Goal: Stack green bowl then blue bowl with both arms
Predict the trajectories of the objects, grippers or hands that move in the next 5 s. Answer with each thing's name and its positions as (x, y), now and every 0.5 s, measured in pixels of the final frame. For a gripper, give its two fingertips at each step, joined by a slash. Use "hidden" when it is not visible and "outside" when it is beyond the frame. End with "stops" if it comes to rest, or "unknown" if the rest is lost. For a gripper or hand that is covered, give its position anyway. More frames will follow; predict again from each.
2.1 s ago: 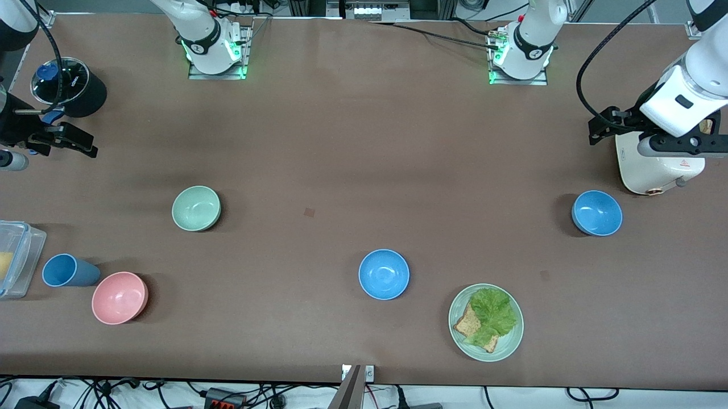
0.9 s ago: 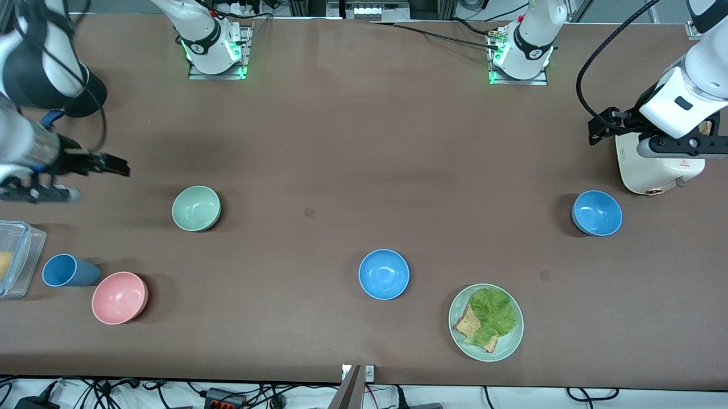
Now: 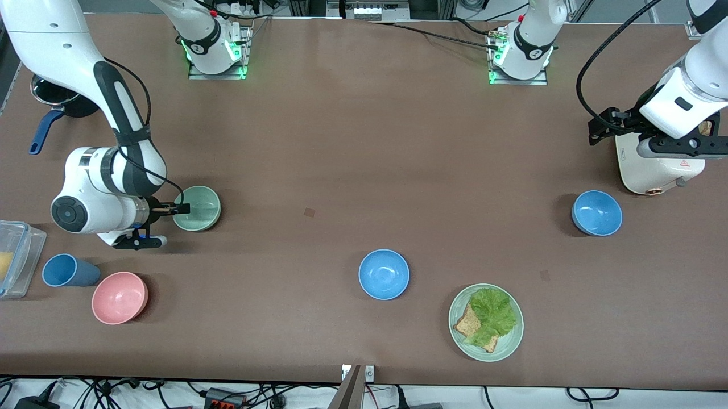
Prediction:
green bowl: (196, 209) (198, 209) (236, 209) (323, 187) (358, 177) (366, 179) (373, 180) stops
robot's left gripper: (592, 142)/(637, 142) (593, 142)/(638, 142) (593, 142)/(639, 142) (595, 142)/(641, 142) (596, 142)/(641, 142) (595, 143)/(641, 143) (595, 150)/(639, 149) (592, 174)/(630, 172) (605, 208)/(638, 210) (609, 220)/(639, 227) (610, 220)/(640, 229)
robot's right gripper: (159, 208)/(186, 208) (177, 208)/(182, 207) (215, 211)/(216, 211) (300, 190)/(301, 190) (335, 178)/(336, 178) (352, 179)/(353, 179) (333, 188)/(356, 189) (244, 191)/(282, 198) (169, 204)/(206, 212) (74, 204)/(118, 209) (27, 192)/(74, 195)

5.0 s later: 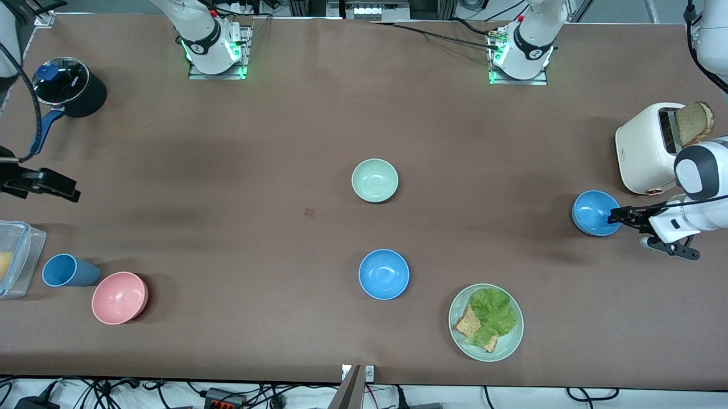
blue bowl: (596, 214) (596, 214) (596, 213) (589, 209) (581, 204) (535, 196) (450, 185) (399, 177) (387, 178) (379, 178) (377, 178)
robot's left gripper: (610, 221)/(639, 230) (602, 215)/(630, 225) (602, 215)/(618, 221) (607, 218)/(610, 219) (596, 215)/(598, 216) (552, 205)/(554, 205) (469, 186)/(471, 186) (414, 172)/(416, 172) (401, 171)/(402, 170) (395, 173)/(397, 172) (393, 171)/(394, 170)
robot's right gripper: (28, 193)/(75, 196) (33, 176)/(79, 178) (53, 148)/(96, 150) stops

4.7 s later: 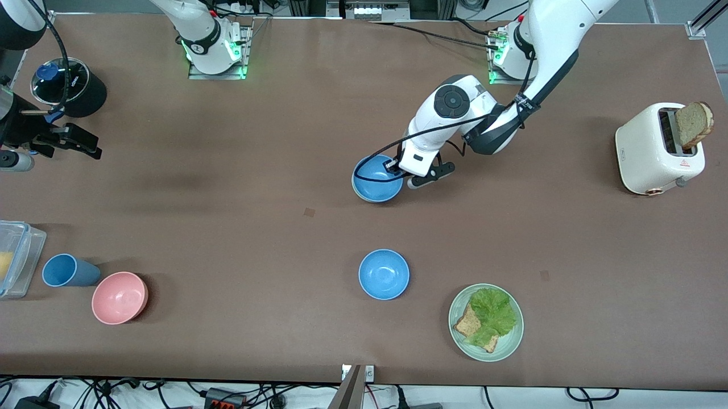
robot's left gripper: (395, 172)/(396, 172) (393, 171)/(394, 170) (394, 173)/(397, 172) (400, 182)/(407, 178) (407, 188)/(415, 183) (438, 197)/(451, 191) (480, 207)/(510, 200) (536, 216)/(572, 217) (587, 202)/(629, 204) (629, 186)/(674, 186) (622, 181)/(666, 182)

